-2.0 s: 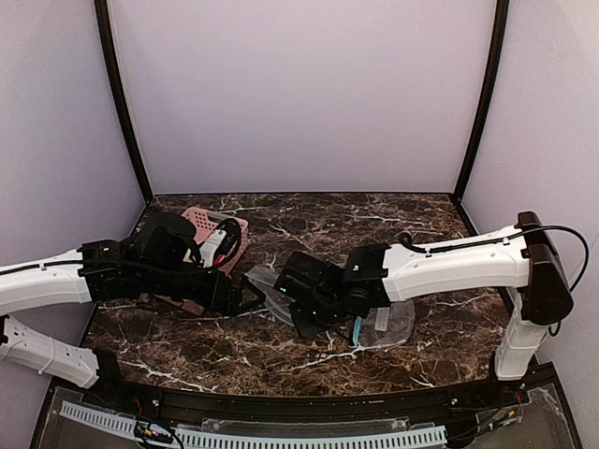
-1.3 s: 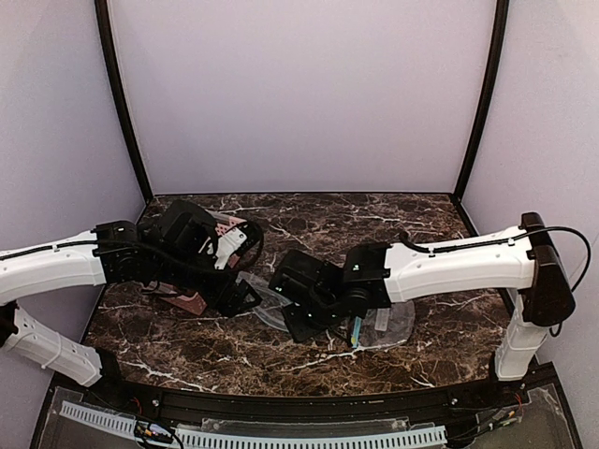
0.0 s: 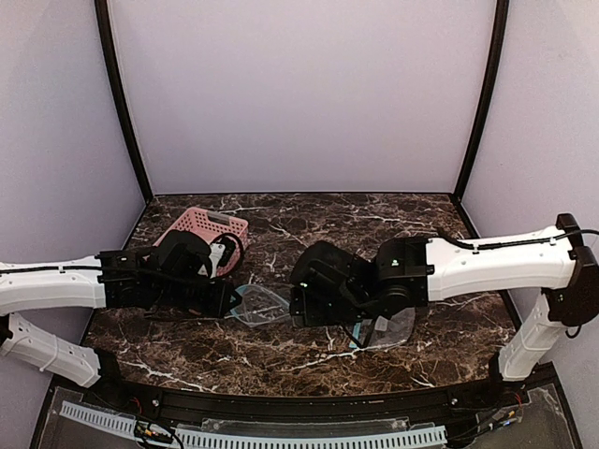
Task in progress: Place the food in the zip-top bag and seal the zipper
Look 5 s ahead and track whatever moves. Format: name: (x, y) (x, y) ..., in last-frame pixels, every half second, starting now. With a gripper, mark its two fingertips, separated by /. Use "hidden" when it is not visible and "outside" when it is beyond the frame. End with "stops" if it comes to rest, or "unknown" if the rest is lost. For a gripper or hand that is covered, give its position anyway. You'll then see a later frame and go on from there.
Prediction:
left gripper: (241, 302)/(241, 297) (242, 301)/(242, 296) (242, 300)/(242, 296) (242, 300)/(242, 296) (243, 301)/(243, 296) (243, 303)/(243, 299) (244, 305)/(243, 301) (249, 307)/(249, 300) (229, 290)/(230, 280) (205, 275)/(204, 262) (196, 280)/(200, 265)
right gripper: (293, 316)/(294, 308) (283, 314)/(283, 304) (278, 312)/(278, 302) (283, 311)/(283, 302) (286, 312)/(286, 303) (287, 312)/(287, 304) (288, 312)/(288, 305) (294, 313)/(294, 306) stops

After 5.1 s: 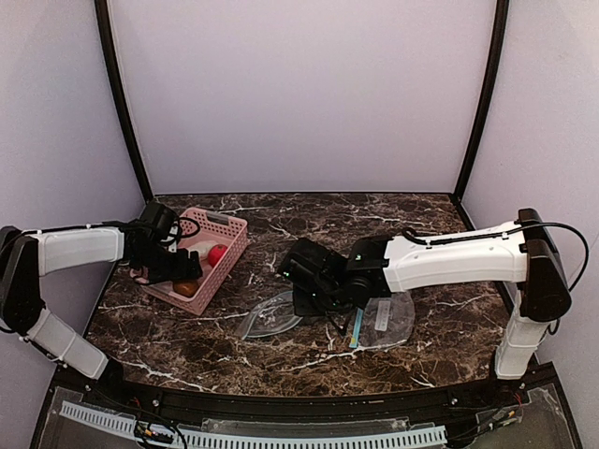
clear zip-top bag with blue zipper: (280, 313) (280, 313) (280, 313) (274, 312) (266, 311) (262, 315) stops
brown potato: (185, 285) (186, 286) (185, 278) (188, 238) (228, 262) (260, 287) (262, 294) (266, 311) (268, 314) (267, 314) (265, 319)
left gripper: (195, 283)/(200, 268) (192, 288)/(200, 275) (189, 284)/(196, 269) (191, 249)/(197, 233) (230, 277)/(239, 263) (262, 304)/(271, 294) (263, 311)/(273, 301) (265, 329)/(276, 320) stops
right gripper: (296, 310)/(296, 303) (295, 309)/(295, 303) (295, 308)/(295, 302) (289, 304)/(289, 298) (285, 303)/(284, 296) (286, 306)/(285, 299) stops

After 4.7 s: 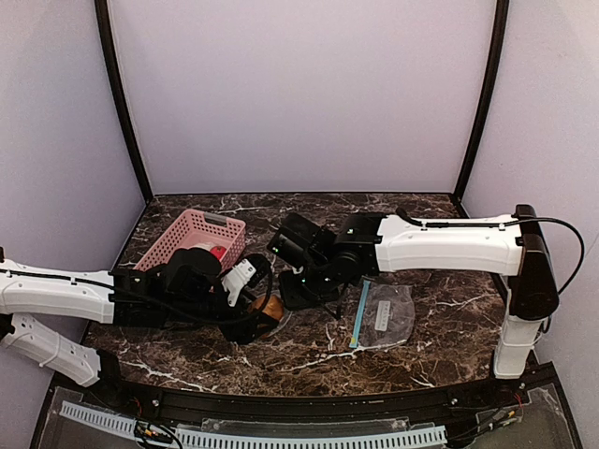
brown potato: (267, 313) (264, 322) (264, 325) (263, 327) stops
red tomato: (216, 257) (216, 257) (216, 257) (216, 257) (216, 257) (215, 258) (214, 258) (213, 258) (207, 246) (221, 253) (247, 277)
left gripper: (267, 332)/(278, 322) (267, 333)/(280, 322) (248, 313)/(259, 301) (227, 282)/(234, 271) (210, 256)/(215, 246) (212, 259)/(218, 247) (213, 262)/(221, 249) (214, 264)/(224, 251) (206, 251)/(215, 238) (219, 260)/(228, 248) (245, 286)/(254, 276)

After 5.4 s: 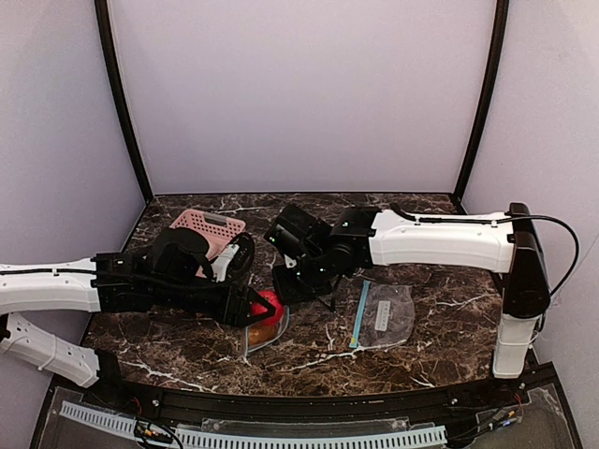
clear zip-top bag with blue zipper: (267, 322) (262, 319) (262, 317) (264, 317) (267, 314) (267, 314) (267, 314) (268, 312) (276, 312) (283, 325) (285, 330)
brown potato: (261, 330) (256, 326) (255, 325) (257, 326) (258, 326) (258, 326) (258, 326) (260, 325) (266, 325) (270, 342) (271, 349)
red tomato: (266, 308) (262, 308) (266, 319) (265, 322) (266, 321) (266, 321) (267, 321) (268, 318) (276, 311) (291, 319) (294, 322)
left gripper: (264, 319)/(274, 309) (263, 319)/(272, 309) (266, 320)/(275, 310) (261, 313)/(271, 302) (246, 338)/(254, 329) (245, 350)/(254, 342) (245, 355)/(251, 349) (245, 349)/(247, 344) (249, 340)/(252, 334) (257, 343)/(260, 337) (259, 345)/(261, 340)
right gripper: (284, 304)/(282, 297) (284, 303)/(282, 297) (284, 303)/(282, 297) (284, 303)/(282, 296) (284, 302)/(282, 296) (284, 302)/(282, 296) (284, 302)/(282, 295) (288, 298)/(286, 292) (302, 290)/(300, 284) (305, 297)/(307, 289) (317, 298)/(319, 290)

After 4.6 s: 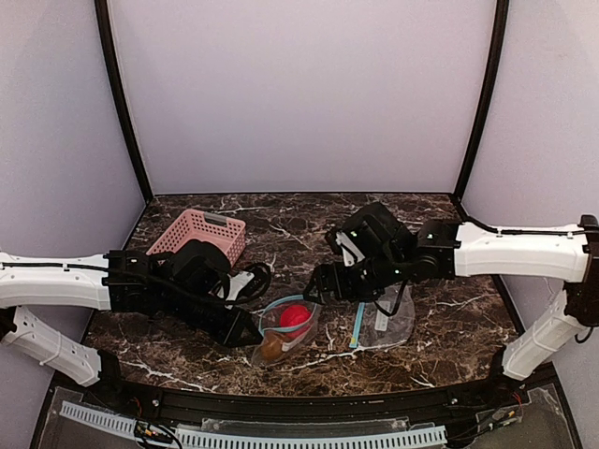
right gripper: (306, 299)/(309, 290) (321, 297)/(323, 290) (323, 293)/(323, 287) (322, 292)/(322, 286) (314, 295)/(315, 289) (312, 294)/(313, 288) (311, 294)/(312, 288) (309, 295)/(309, 290) stops

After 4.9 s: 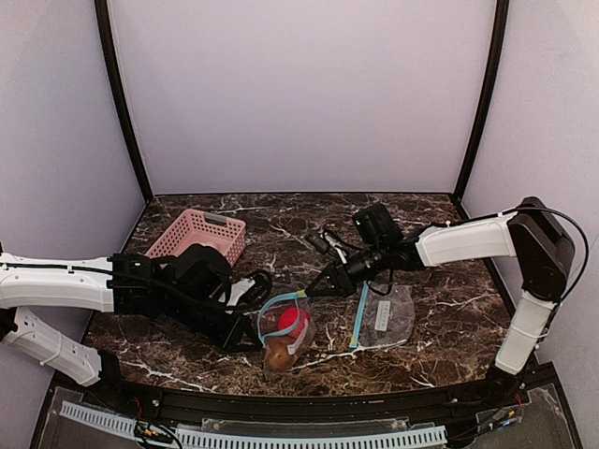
clear zip-top bag with blue zipper: (285, 333) (282, 332) (278, 335) (274, 341) (276, 341) (277, 341) (277, 342) (275, 341) (276, 340) (279, 339) (283, 337)
brown potato: (279, 355) (273, 347) (268, 345) (263, 349) (265, 349) (265, 349) (267, 350) (266, 350) (266, 351) (268, 351) (271, 350)
red tomato: (293, 322) (296, 327) (296, 334) (292, 343) (294, 343) (294, 344) (297, 345) (297, 343) (297, 341) (300, 339) (305, 334)
left gripper: (260, 350)/(262, 344) (244, 344)/(246, 339) (233, 336)/(247, 328) (238, 327)/(271, 315) (284, 323)/(298, 315) (290, 326)/(299, 320) (297, 328)/(302, 322) (300, 327)/(304, 321) (301, 324)/(305, 319) (300, 323)/(304, 319) (296, 323)/(300, 318)
right gripper: (305, 296)/(306, 290) (308, 305)/(307, 300) (307, 315)/(306, 310) (303, 324)/(303, 319) (305, 323)/(305, 317) (306, 323)/(306, 317) (308, 323)/(308, 317) (308, 321)/(308, 315) (309, 318)/(309, 312) (314, 314)/(314, 308) (322, 308)/(322, 302)

